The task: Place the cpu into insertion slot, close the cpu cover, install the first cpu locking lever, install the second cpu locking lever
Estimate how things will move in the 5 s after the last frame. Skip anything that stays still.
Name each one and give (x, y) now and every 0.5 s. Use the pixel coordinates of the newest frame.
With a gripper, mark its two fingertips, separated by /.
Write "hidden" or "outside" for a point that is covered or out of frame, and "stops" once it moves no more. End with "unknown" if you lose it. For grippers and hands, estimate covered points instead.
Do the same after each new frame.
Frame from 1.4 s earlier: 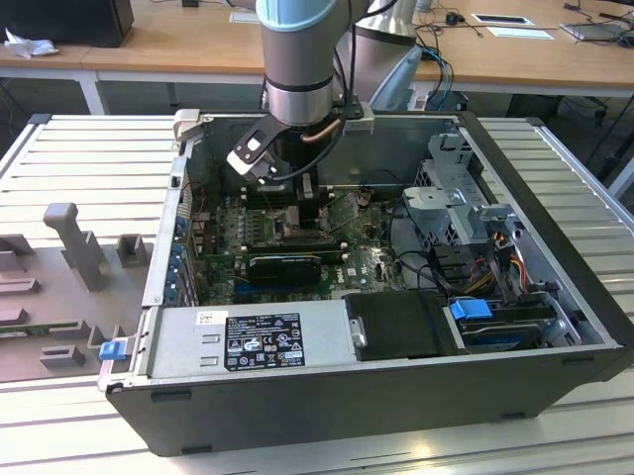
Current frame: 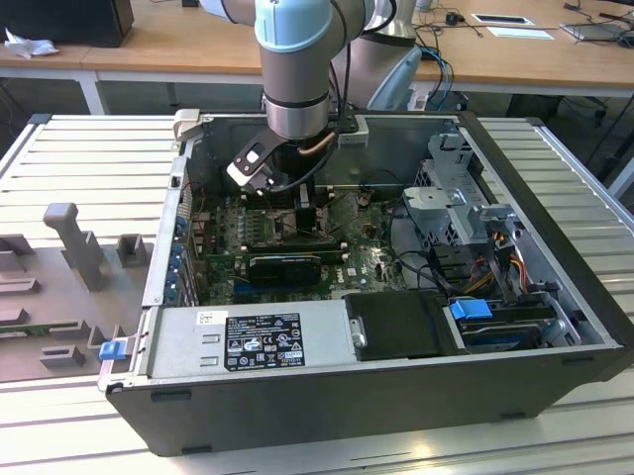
gripper: (308, 250)/(305, 229) (309, 251)/(304, 227) (309, 249)/(304, 225) (309, 245)/(305, 222) (308, 237)/(306, 229) (307, 231)/(307, 231) (307, 229)/(307, 229) (307, 228)/(307, 228) (309, 228)/(308, 227) stops

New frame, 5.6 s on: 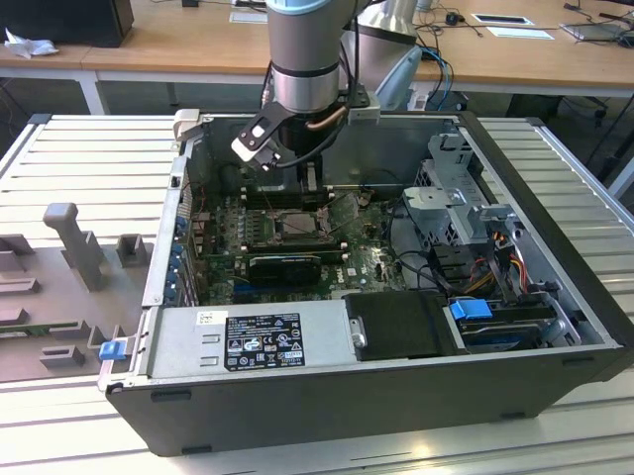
gripper: (313, 224)/(313, 224) (313, 223)/(313, 222) (315, 222)/(315, 222) (316, 221)/(316, 221) (319, 221)/(319, 221) (321, 221)/(321, 221) (323, 221)/(322, 221) (324, 221)/(324, 220) (328, 220)/(327, 220) (328, 216)/(328, 216) (338, 213)/(338, 212)

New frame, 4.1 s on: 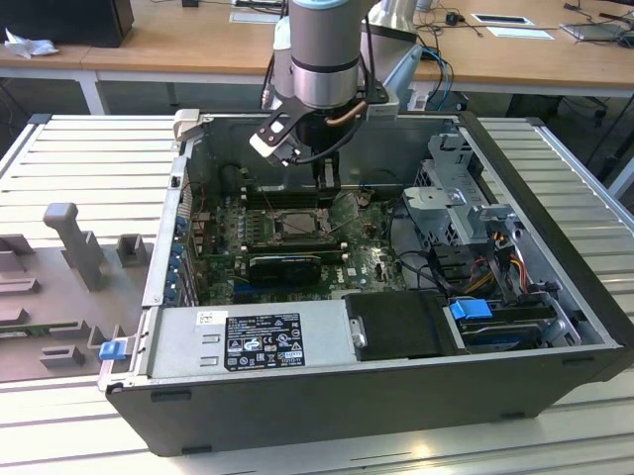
gripper: (328, 220)/(328, 220) (329, 213)/(328, 213) (340, 212)/(340, 212) (345, 212)/(344, 212) (358, 212)/(358, 211) (366, 211)/(366, 211) (372, 212)/(372, 211) (375, 215)/(375, 215) (370, 217)/(370, 217) (363, 217)/(363, 217) (353, 218)/(353, 217)

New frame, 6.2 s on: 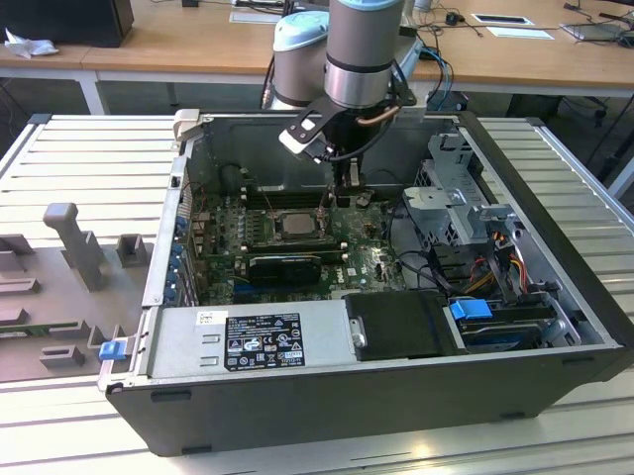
metal CPU cover frame: (326, 208) (326, 208) (325, 208) (324, 208) (323, 208) (321, 208) (319, 208) (309, 216) (299, 224) stops
gripper: (346, 218)/(346, 218) (345, 218)/(345, 218) (344, 218)/(344, 218) (343, 219)/(343, 218) (341, 219)/(341, 218) (339, 219)/(339, 219) (337, 219)/(337, 219) (334, 219)/(333, 219) (324, 222)/(324, 222) (313, 223)/(312, 222) (309, 223)/(309, 223)

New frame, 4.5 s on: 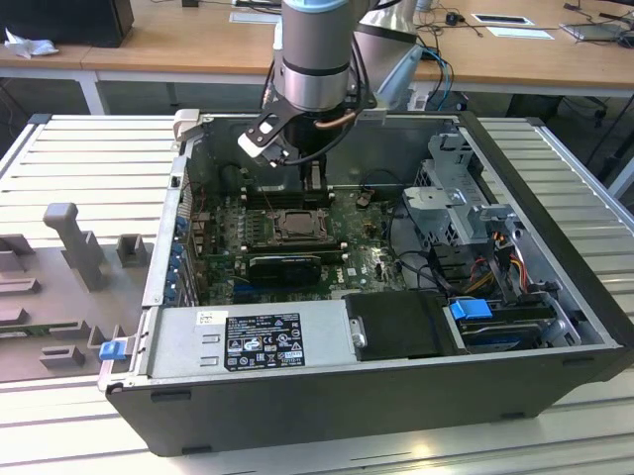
gripper: (313, 223)/(312, 222) (309, 223)/(309, 223) (307, 223)/(307, 223) (307, 223)/(307, 222) (308, 222)/(307, 222) (308, 219)/(308, 218) (308, 211)/(308, 211) stops

